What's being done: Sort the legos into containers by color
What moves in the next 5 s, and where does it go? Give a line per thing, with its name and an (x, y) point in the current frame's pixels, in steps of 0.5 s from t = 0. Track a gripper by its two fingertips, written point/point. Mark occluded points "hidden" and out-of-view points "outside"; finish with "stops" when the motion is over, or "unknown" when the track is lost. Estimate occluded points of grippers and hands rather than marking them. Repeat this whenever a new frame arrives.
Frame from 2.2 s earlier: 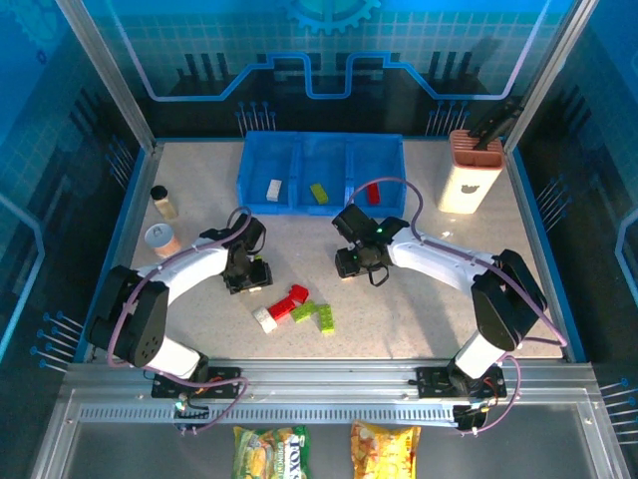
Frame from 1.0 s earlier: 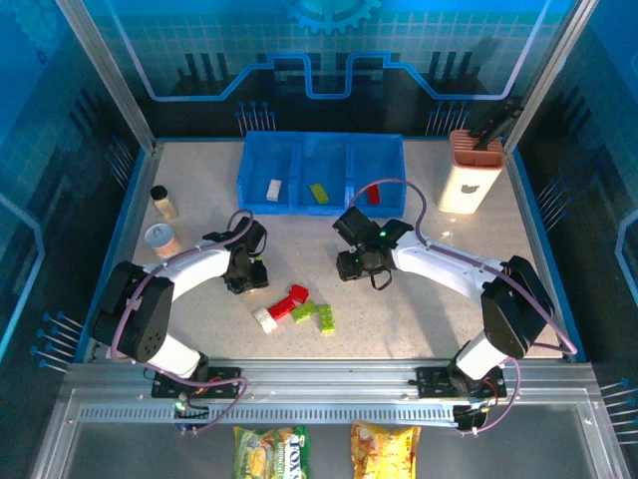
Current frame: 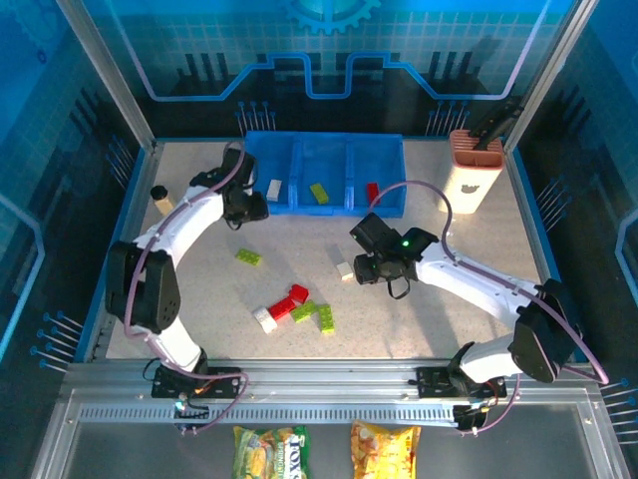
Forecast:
robot's left gripper: (251, 217)/(261, 215) (253, 172)/(264, 172) (256, 178)/(267, 178) (255, 191)/(266, 192) (254, 200)/(267, 201) (252, 201)/(266, 202) (248, 196)/(263, 196) (243, 198)/(259, 198) (226, 212)/(242, 211) stops
robot's right gripper: (363, 272)/(378, 269) (372, 277)/(388, 274) (374, 277)/(390, 275) (374, 277)/(390, 274) (374, 277)/(390, 274) (372, 273)/(388, 271) (371, 274)/(388, 272) (368, 278)/(384, 275) (360, 283)/(375, 279) (351, 286)/(367, 282) (345, 290)/(360, 286)

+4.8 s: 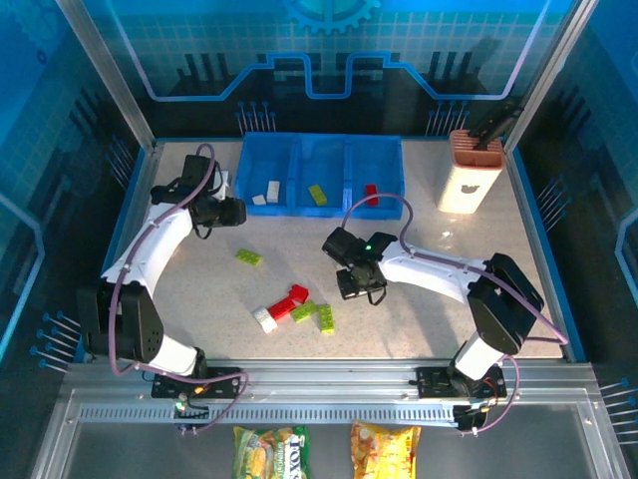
robot's right gripper: (349, 291)/(365, 286) (318, 287)/(333, 281) (293, 297)/(305, 284) (289, 297)/(299, 285) (290, 296)/(299, 284) (295, 296)/(303, 285) (300, 297)/(308, 287) (311, 272)/(320, 265) (363, 225)/(374, 222) (373, 197)/(384, 194) (376, 194)/(386, 190)

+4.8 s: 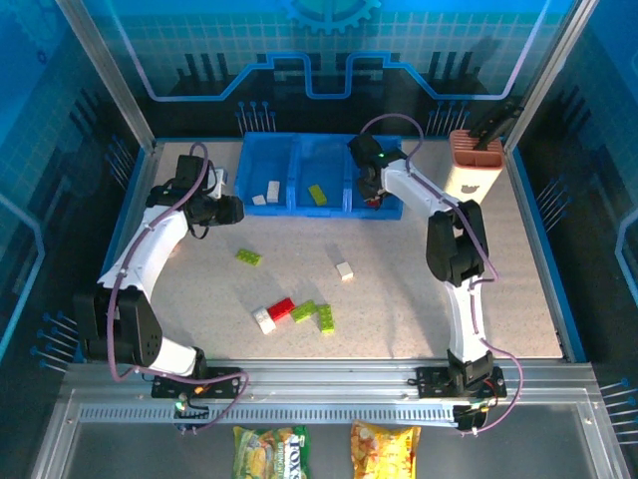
robot's left gripper: (223, 214)/(238, 212) (223, 214)/(238, 213) (223, 214)/(238, 213) (224, 215)/(240, 213) (230, 218)/(246, 215) (247, 239)/(262, 236) (257, 268)/(273, 266) (261, 287)/(277, 285) (267, 297)/(287, 296) (264, 313)/(289, 316) (259, 312)/(285, 316)
robot's right gripper: (375, 194)/(385, 191) (379, 196)/(389, 192) (377, 192)/(389, 187) (368, 185)/(382, 180) (368, 202)/(383, 198) (363, 222)/(379, 217) (362, 237)/(377, 232) (365, 250)/(380, 245) (367, 255)/(382, 250) stops

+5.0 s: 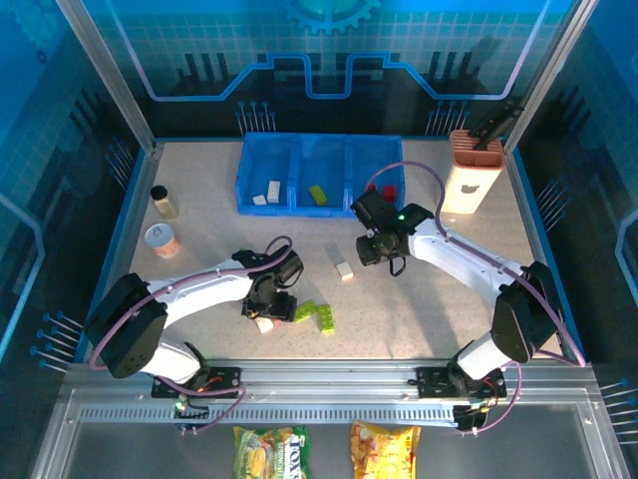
long white lego brick: (263, 320) (253, 311) (252, 309) (252, 309) (251, 309) (252, 290) (255, 245) (259, 199) (259, 171) (262, 181) (262, 185)
robot's left gripper: (259, 312)/(285, 316) (251, 303)/(276, 306) (246, 295)/(270, 294) (239, 312)/(259, 307) (244, 312)/(257, 308) (245, 302)/(257, 299) (249, 246)/(260, 244) (253, 191)/(264, 190) (252, 168)/(263, 167) (257, 183)/(267, 182) (256, 187)/(269, 187)
robot's right gripper: (367, 255)/(382, 250) (367, 255)/(382, 250) (367, 255)/(382, 250) (365, 255)/(380, 250) (365, 255)/(380, 251) (366, 255)/(381, 250) (367, 254)/(383, 249) (370, 253)/(386, 249) (380, 258)/(396, 254) (384, 261)/(400, 257) (383, 261)/(400, 257)

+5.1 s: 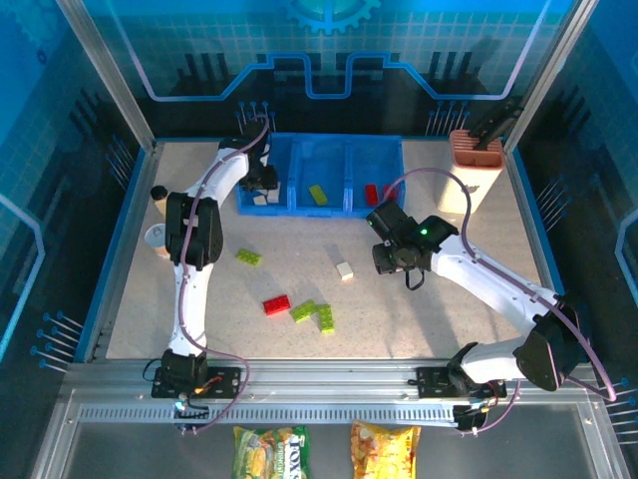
green lego brick: (326, 318) (326, 318) (326, 318) (326, 318) (326, 318) (326, 318) (329, 314) (331, 290) (332, 244) hidden hidden
robot's left gripper: (256, 187)/(270, 187) (256, 186)/(269, 185) (247, 198)/(262, 197) (228, 206)/(243, 204) (228, 222)/(244, 220) stops
robot's right gripper: (383, 261)/(400, 257) (379, 263)/(395, 259) (340, 285)/(355, 279) (317, 313)/(332, 306) (320, 323)/(335, 318) (322, 324)/(334, 320) (322, 322)/(334, 319) (325, 297)/(337, 294) (324, 247)/(336, 246) (322, 215)/(333, 213) (318, 194)/(328, 190)

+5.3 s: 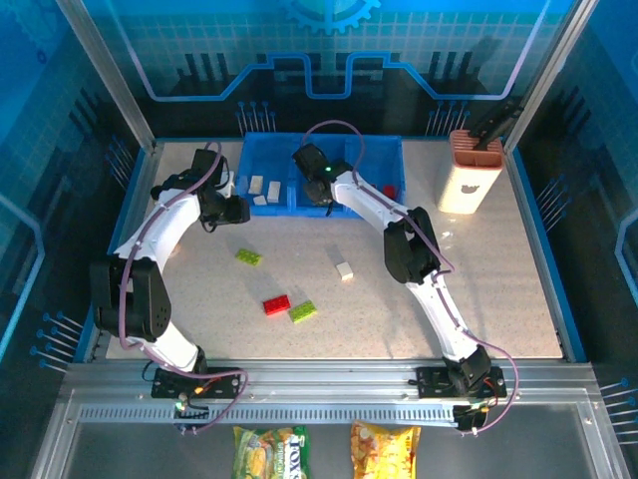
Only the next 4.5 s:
robot's right gripper: (321, 193)/(330, 188) (322, 196)/(333, 190) (322, 194)/(335, 188) (322, 205)/(335, 199) (331, 244)/(345, 239) (341, 274)/(355, 269) stops

